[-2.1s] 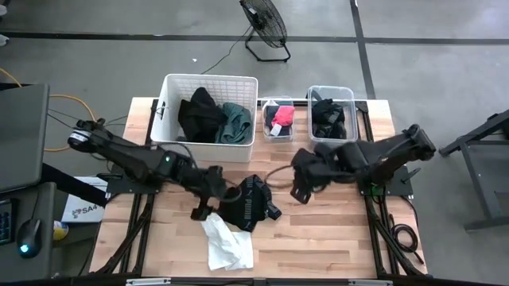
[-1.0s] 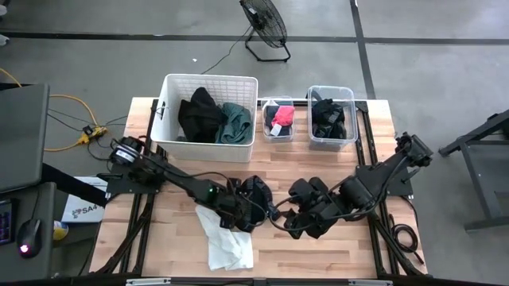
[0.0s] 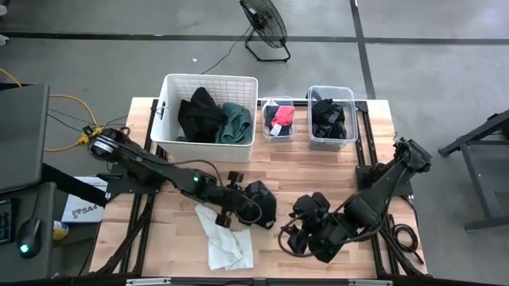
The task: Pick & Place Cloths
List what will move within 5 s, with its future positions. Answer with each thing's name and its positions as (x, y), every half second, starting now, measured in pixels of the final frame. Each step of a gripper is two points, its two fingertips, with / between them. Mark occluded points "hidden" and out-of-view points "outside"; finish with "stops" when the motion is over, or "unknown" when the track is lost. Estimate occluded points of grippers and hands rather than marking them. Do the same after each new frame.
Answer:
black printed cloth: (254, 204) (258, 197) (262, 190) (268, 182) (277, 175) (285, 169) (283, 164) (281, 162) (290, 153) (314, 133) (326, 119)
robot's left gripper: (246, 202)/(245, 203) (255, 196)/(254, 197) (252, 185)/(252, 187) (255, 178)/(254, 179) (263, 172)/(263, 174) (274, 167)/(274, 168) (278, 164)/(277, 166) (278, 166)/(278, 168) (277, 156)/(275, 172) (258, 129)/(262, 151) (250, 128)/(254, 148)
robot's right gripper: (283, 227)/(290, 216) (276, 224)/(283, 212) (274, 217)/(280, 204) (280, 197)/(288, 183) (282, 183)/(296, 170) (285, 187)/(293, 170) (280, 178)/(288, 157) (273, 174)/(277, 160) (282, 162)/(283, 160) (313, 138)/(314, 137) (338, 108)/(340, 107)

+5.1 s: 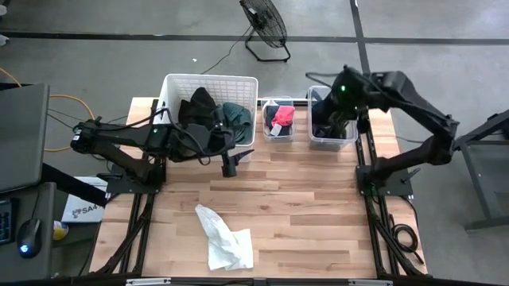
robot's left gripper: (250, 128)/(254, 149) (249, 128)/(255, 149) (249, 128)/(255, 148) (249, 128)/(255, 148) (248, 129)/(254, 149) (249, 131)/(254, 151) (249, 132)/(254, 152) (249, 132)/(254, 152) (245, 134)/(251, 153) (235, 155)/(237, 173) (227, 174)/(227, 191)
robot's right gripper: (341, 106)/(343, 105) (340, 103)/(341, 101) (329, 113)/(329, 111) (329, 126)/(330, 124) (325, 122)/(329, 117) (329, 114)/(338, 104) (333, 113)/(342, 107) (336, 119)/(336, 119) (336, 116)/(338, 114) (332, 123)/(340, 118) (338, 134)/(344, 126)

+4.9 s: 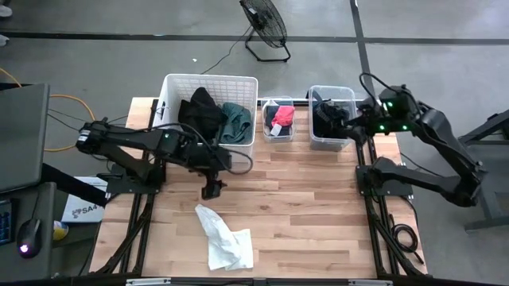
white cloth: (225, 240) (225, 240) (225, 240) (227, 242) (243, 226) (259, 209) (274, 192) (283, 172) (293, 153) (296, 143) (297, 141)
robot's left gripper: (226, 168)/(227, 185) (221, 199)/(217, 216) (223, 214)/(216, 229) (227, 226)/(218, 240) (232, 233)/(229, 238) (235, 218)/(234, 218) (266, 182)/(266, 182) (280, 138)/(280, 138) (286, 132)/(286, 132) stops
robot's right gripper: (337, 130)/(343, 123) (341, 143)/(345, 134) (336, 148)/(339, 138) (334, 149)/(338, 139) (334, 149)/(338, 139) (334, 149)/(338, 139) (332, 150)/(334, 139) (319, 145)/(317, 131) (295, 147)/(295, 132) (283, 149)/(285, 136) (285, 144)/(285, 143)

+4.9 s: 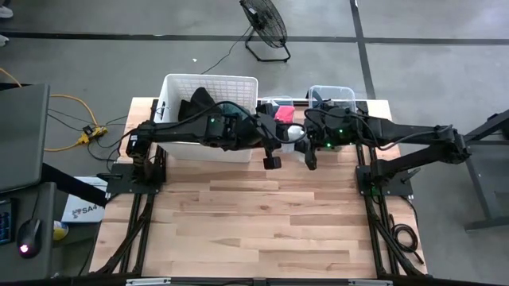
white cloth: (296, 142) (300, 137) (318, 128) (337, 119) (339, 116) (337, 116) (336, 115) stops
robot's left gripper: (288, 133)/(288, 133) (288, 127)/(289, 137) (270, 101)/(273, 121) (264, 84)/(264, 101) (254, 79)/(252, 95) (253, 82)/(251, 98) stops
robot's right gripper: (284, 146)/(285, 141) (290, 140)/(291, 140) (325, 115)/(325, 115) (338, 110)/(338, 110) (331, 117)/(331, 117) (329, 120)/(329, 120) (331, 116)/(333, 113) (331, 109)/(336, 102) (320, 117)/(330, 107) (325, 117)/(334, 105) (327, 116)/(335, 103)

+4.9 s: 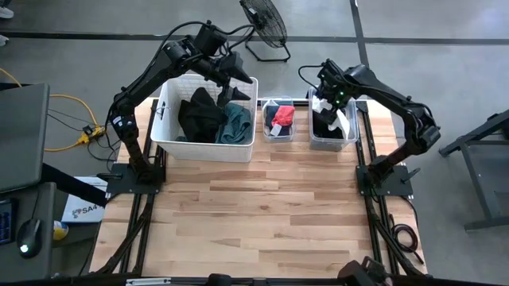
robot's left gripper: (251, 84)/(249, 99) (249, 85)/(248, 100) (249, 85)/(248, 99) (249, 85)/(248, 99) (249, 85)/(248, 99) (248, 85)/(248, 99) (248, 84)/(248, 98) (252, 101)/(249, 114) (263, 129)/(259, 144) (267, 147)/(264, 163) (249, 147)/(246, 163)
robot's right gripper: (326, 117)/(335, 105) (333, 111)/(343, 99) (324, 96)/(334, 89) (331, 101)/(331, 101) (329, 114)/(329, 114) (331, 119)/(331, 119) (340, 108)/(340, 108) (332, 109)/(332, 109) (311, 145)/(311, 145) (309, 175)/(309, 175) (326, 175)/(325, 175)

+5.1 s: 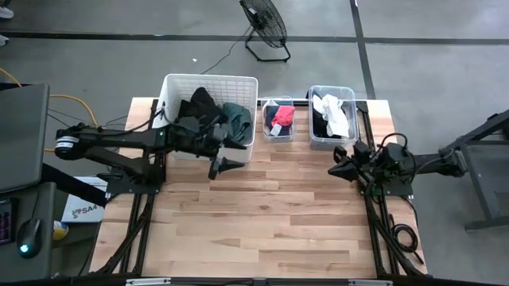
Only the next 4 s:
robot's left gripper: (247, 149)/(245, 164) (244, 161)/(240, 178) (235, 166)/(230, 183) (217, 164)/(212, 180) (209, 167)/(203, 183) (207, 168)/(202, 183) (208, 169)/(202, 184) (208, 172)/(204, 186) (207, 175)/(204, 189)
robot's right gripper: (328, 173)/(328, 173) (328, 171)/(328, 171) (332, 178)/(332, 178) (330, 177)/(330, 177) (328, 174)/(328, 174) (327, 172)/(327, 172) (324, 181)/(324, 181) stops

